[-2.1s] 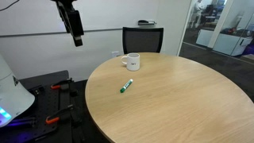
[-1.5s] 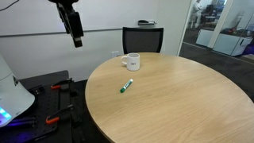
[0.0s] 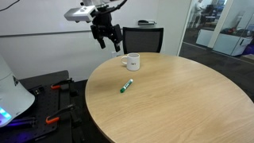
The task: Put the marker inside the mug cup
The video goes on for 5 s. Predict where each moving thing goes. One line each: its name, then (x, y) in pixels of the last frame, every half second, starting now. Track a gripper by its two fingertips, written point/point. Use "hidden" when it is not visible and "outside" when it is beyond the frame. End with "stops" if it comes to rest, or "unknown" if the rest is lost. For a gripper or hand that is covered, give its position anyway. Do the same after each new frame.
green and white marker: (127, 86) (127, 86) (127, 86) (127, 86) (127, 86) (127, 86) (127, 86) (129, 87) (133, 84) (136, 78) (137, 72)
gripper: (118, 51)/(105, 48) (118, 65)/(105, 61) (118, 75)/(106, 70) (119, 76)/(106, 71) (128, 80)/(114, 77) (135, 84)/(121, 81) (136, 86)/(124, 83) (134, 86)/(129, 85) (136, 85)/(133, 84) (141, 75)/(137, 75) (141, 67)/(138, 66)

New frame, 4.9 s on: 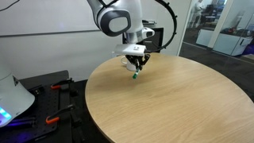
green and white marker: (137, 72) (136, 69) (137, 68) (140, 64) (144, 59) (144, 54) (142, 49) (140, 44) (136, 44) (134, 46) (133, 49)
gripper: (141, 69)/(138, 69) (140, 65)/(137, 65) (139, 65)/(136, 65) (144, 60)/(141, 60) (148, 53)/(145, 53) (147, 50)/(144, 50) (145, 46)/(143, 46) (142, 40)/(139, 40) (136, 39)/(134, 39) (134, 41)/(131, 41) (133, 42)/(130, 42)

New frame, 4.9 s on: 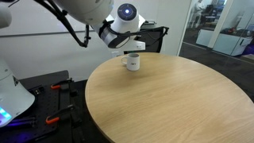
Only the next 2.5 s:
green and white marker: (133, 47) (133, 52) (133, 57) (133, 61) stops
gripper: (133, 42)/(130, 42) (135, 42)/(128, 43) (138, 39)/(126, 40) (140, 34)/(127, 36) (142, 36)/(128, 37) (142, 40)/(127, 40)

